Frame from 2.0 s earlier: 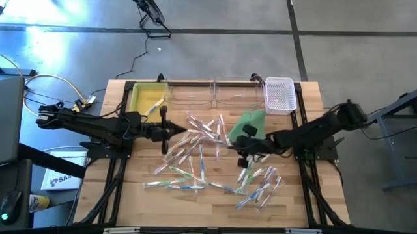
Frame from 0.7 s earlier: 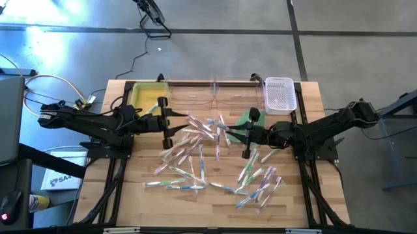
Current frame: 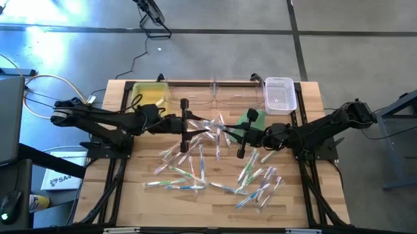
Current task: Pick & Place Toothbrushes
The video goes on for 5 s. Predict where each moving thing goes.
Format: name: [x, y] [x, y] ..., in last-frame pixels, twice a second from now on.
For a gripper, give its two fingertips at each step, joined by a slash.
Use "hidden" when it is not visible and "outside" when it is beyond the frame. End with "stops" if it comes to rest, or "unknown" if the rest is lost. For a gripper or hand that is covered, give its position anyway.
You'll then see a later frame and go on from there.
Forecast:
wrapped blue toothbrush: [214, 125] [214, 125] [214, 126] [211, 127] [202, 118] [184, 111] [156, 102] [146, 100] [145, 102] stops
robot's left gripper: [211, 121]/[211, 129] [218, 122]/[218, 130] [218, 126]/[218, 127] [218, 128]/[218, 128] [209, 114]/[209, 115] [193, 106]/[193, 107] [165, 95]/[165, 96] [159, 96]/[160, 97] [148, 91]/[149, 91] [150, 93]/[150, 93] [148, 97]/[149, 98]
robot's right gripper: [224, 129]/[224, 127] [224, 129]/[224, 127] [224, 129]/[224, 126] [223, 132]/[226, 123] [230, 136]/[236, 123] [231, 138]/[236, 127] [231, 141]/[235, 130] [231, 143]/[234, 132] stops

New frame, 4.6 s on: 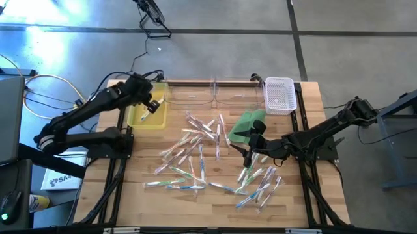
robot's left gripper: [150, 94]/[151, 94] [148, 98]/[149, 99] [146, 95]/[150, 98] [156, 86]/[158, 89] [160, 95]/[160, 95] [174, 108]/[174, 108] [177, 113]/[177, 113] stops
robot's right gripper: [231, 144]/[235, 134] [231, 144]/[235, 134] [231, 144]/[235, 134] [231, 144]/[235, 134] [232, 143]/[235, 133] [231, 143]/[235, 133] [232, 143]/[235, 133] [231, 143]/[235, 133] [231, 143]/[235, 133] [231, 147]/[234, 137] [230, 163]/[231, 152]

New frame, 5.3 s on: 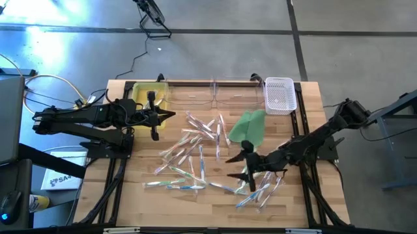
wrapped blue toothbrush: [228, 189] [228, 189] [228, 189] [229, 189] [229, 189] [229, 186] [224, 183] [219, 169] [213, 153] [208, 136] [208, 120]
wrapped green toothbrush: [250, 181] hidden hidden hidden [250, 171] [251, 166] [249, 163] [246, 165] [243, 169] [240, 172] [239, 173]
robot's left gripper: [176, 113]/[176, 113] [175, 115]/[175, 116] [175, 116]/[175, 116] [175, 116]/[175, 117] [175, 117]/[175, 117] [175, 116]/[175, 117] [175, 116]/[175, 117] [175, 116]/[175, 117] [175, 117]/[175, 117] [182, 103]/[182, 103] [198, 106]/[198, 106]
robot's right gripper: [228, 174]/[227, 163] [224, 181]/[224, 170] [225, 189]/[226, 179] [228, 191]/[229, 181] [230, 191]/[231, 182] [230, 186]/[230, 185] [226, 185]/[226, 185] [220, 177]/[220, 177] [213, 164]/[213, 163] [209, 137]/[209, 137] [208, 120]/[208, 120]

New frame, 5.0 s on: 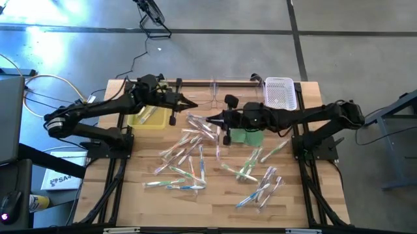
wrapped blue toothbrush: [208, 120] [208, 111] [210, 107] [210, 108] [209, 109] [208, 110] [203, 101] [185, 84] hidden hidden [180, 88]
robot's left gripper: [198, 106]/[198, 106] [200, 101]/[200, 103] [201, 103]/[200, 112] [205, 103]/[204, 113] [207, 106]/[207, 114] [207, 110]/[207, 111] [203, 100]/[203, 101] [192, 85]/[192, 86] [182, 85]/[183, 86] [180, 87]/[180, 88] [188, 87]/[188, 88]
robot's right gripper: [208, 120]/[208, 120] [209, 111]/[209, 111] [210, 107]/[210, 106] [209, 109]/[209, 109] [210, 110]/[210, 109] [209, 111]/[210, 110] [222, 118]/[225, 106] [230, 127]/[231, 123] [214, 142]/[214, 141] [208, 151]/[208, 151] [210, 154]/[210, 154]

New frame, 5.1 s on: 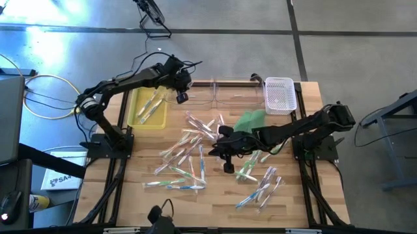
wrapped blue toothbrush: [182, 88] [192, 96] stops
robot's left gripper: [188, 87]/[189, 89] [188, 83]/[189, 89] [188, 84]/[190, 89] [192, 83]/[194, 89] [199, 84]/[200, 90] [203, 87]/[203, 91] [202, 92]/[202, 92] [194, 106]/[194, 106] [179, 113]/[179, 113] [180, 125]/[180, 125] [180, 128]/[180, 128]
robot's right gripper: [210, 153]/[210, 153] [210, 153]/[210, 153] [209, 153]/[209, 153] [209, 153]/[209, 153] [210, 152]/[210, 152] [210, 149]/[210, 149] [212, 148]/[212, 148] [219, 139]/[219, 139] [242, 129]/[242, 129] [243, 133]/[243, 133] [243, 135]/[243, 134]

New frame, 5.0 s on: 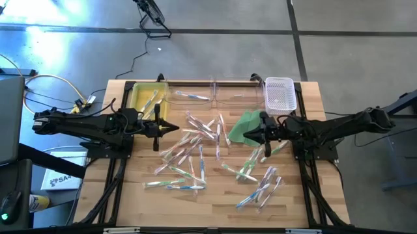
robot's left gripper: [180, 128]/[180, 128] [180, 128]/[180, 128] [180, 126]/[180, 127] [178, 91]/[178, 92] [184, 88]/[184, 88] [188, 86]/[188, 86] [190, 88]/[188, 93] [192, 94]/[189, 98] [193, 94]/[190, 99] [192, 96]/[191, 98] [192, 93]/[192, 94]
robot's right gripper: [243, 135]/[243, 134] [245, 137]/[245, 137] [237, 141]/[237, 141] stops

